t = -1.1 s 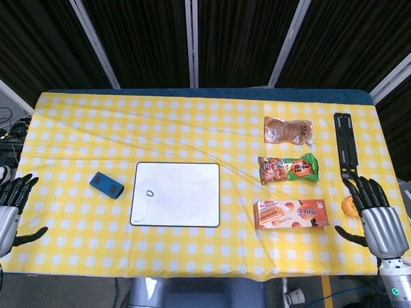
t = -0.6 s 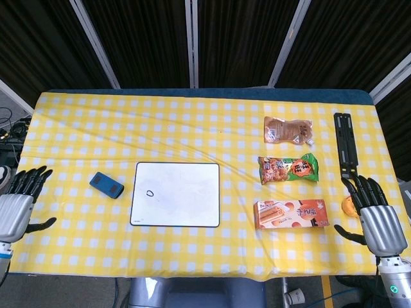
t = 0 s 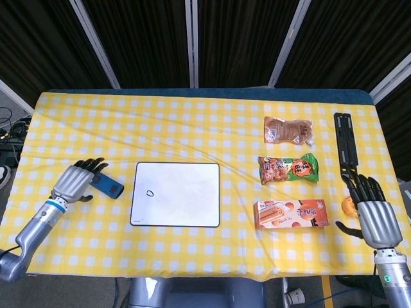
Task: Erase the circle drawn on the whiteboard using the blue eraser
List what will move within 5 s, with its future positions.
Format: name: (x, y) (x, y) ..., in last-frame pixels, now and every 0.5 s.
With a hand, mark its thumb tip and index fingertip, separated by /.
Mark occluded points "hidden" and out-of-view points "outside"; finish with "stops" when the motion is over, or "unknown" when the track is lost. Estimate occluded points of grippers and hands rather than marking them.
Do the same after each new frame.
blue whiteboard eraser: (107, 185) (107, 185) (107, 186) (128, 184) (160, 190) (162, 197) (158, 193) (170, 203) (157, 193) (161, 197) (171, 198)
left robot hand: (92, 197)/(107, 164) (105, 195)/(119, 171) (107, 195)/(115, 177) (127, 194)/(135, 176) (157, 200)/(167, 181) (160, 208)/(170, 189) (157, 204)/(165, 185) (170, 213)/(178, 194) (157, 203)/(165, 184) (159, 208)/(168, 189) (170, 209)/(179, 189)
right robot hand: (336, 223)/(342, 176) (338, 223)/(344, 176) (338, 223)/(344, 176) (337, 223)/(343, 176) (341, 223)/(349, 176) (342, 222)/(350, 176) (342, 222)/(350, 176) (342, 222)/(351, 176) (344, 221)/(353, 176) stops

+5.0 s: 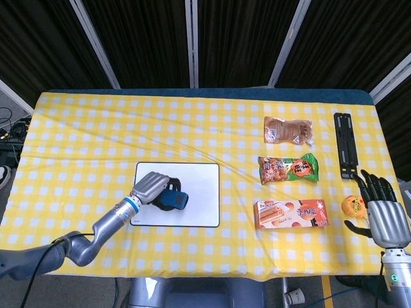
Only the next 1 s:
blue whiteboard eraser: (171, 198) (125, 178) (110, 170)
left robot hand: (170, 209)/(179, 189) (124, 189)/(131, 169) (100, 184)/(106, 152)
right robot hand: (345, 221)/(354, 175) (341, 222)/(348, 176) (339, 222)/(346, 176)

